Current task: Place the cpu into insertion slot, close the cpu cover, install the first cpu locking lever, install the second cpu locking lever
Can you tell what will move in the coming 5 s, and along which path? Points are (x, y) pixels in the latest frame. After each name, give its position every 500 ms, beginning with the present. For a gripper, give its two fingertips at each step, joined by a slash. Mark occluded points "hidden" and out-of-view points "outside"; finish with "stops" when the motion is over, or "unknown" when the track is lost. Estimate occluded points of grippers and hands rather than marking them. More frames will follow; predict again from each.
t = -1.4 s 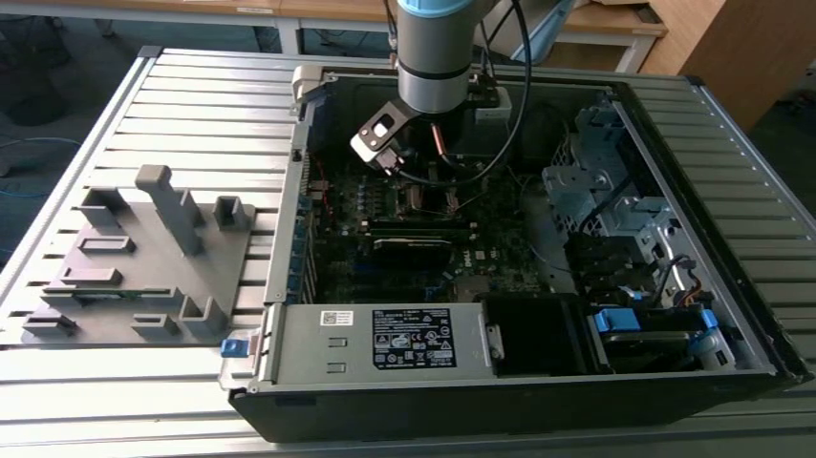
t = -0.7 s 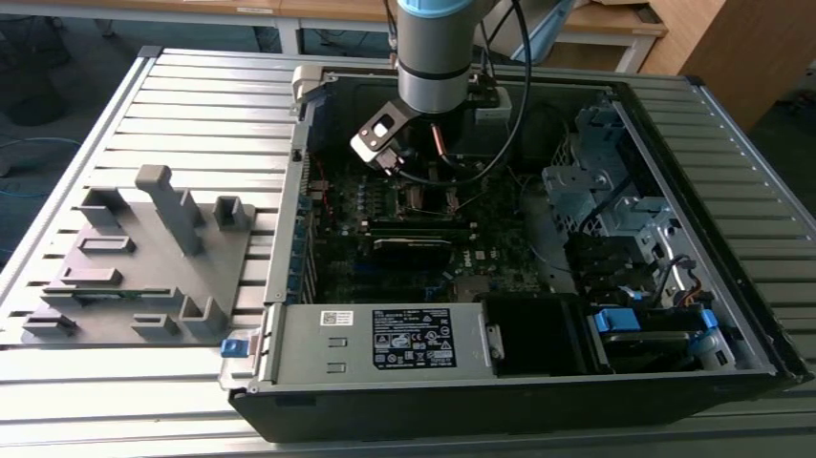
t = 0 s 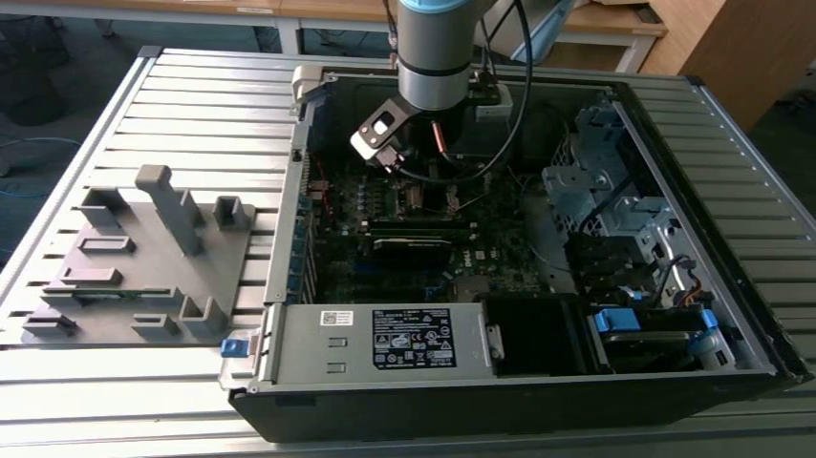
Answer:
gripper: (433, 213)/(429, 183) (433, 213)/(429, 183) (433, 212)/(429, 185) (432, 207)/(430, 191) (432, 205)/(430, 192) (432, 203)/(430, 190) (432, 203)/(430, 190) (431, 200)/(430, 193) stops

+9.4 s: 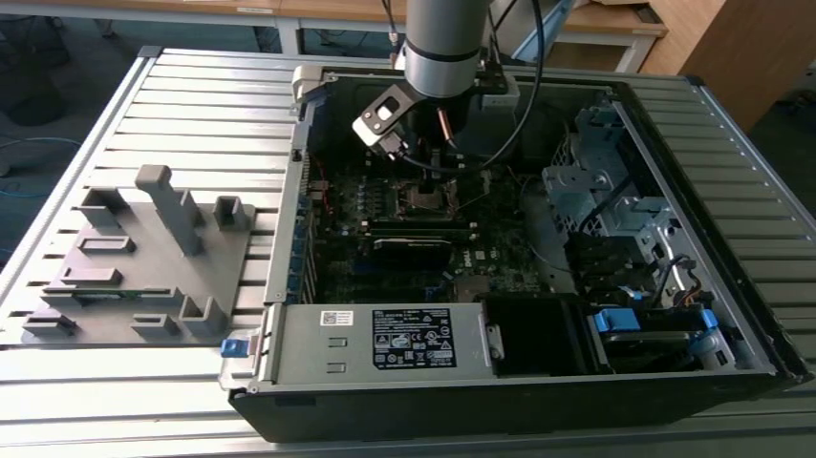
gripper: (430, 191)/(430, 190) (430, 191)/(430, 190) (430, 191)/(430, 190) (430, 190)/(430, 190) (430, 185)/(430, 185) (431, 180)/(431, 180) (431, 177)/(431, 176) (432, 173)/(432, 173) (433, 173)/(433, 172) (439, 172)/(439, 172) (441, 172)/(441, 172)

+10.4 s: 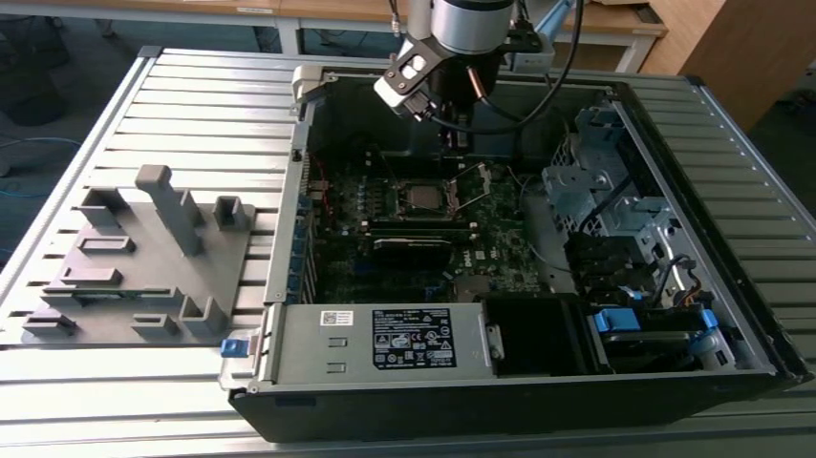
gripper: (449, 165)/(449, 165) (450, 165)/(450, 165) (451, 165)/(451, 165) (454, 165)/(454, 164) (460, 164)/(460, 164) (467, 163)/(467, 163) (475, 163)/(475, 163) (484, 162)/(484, 162) (491, 162)/(491, 162) (496, 162)/(496, 162) (500, 162)/(500, 161)

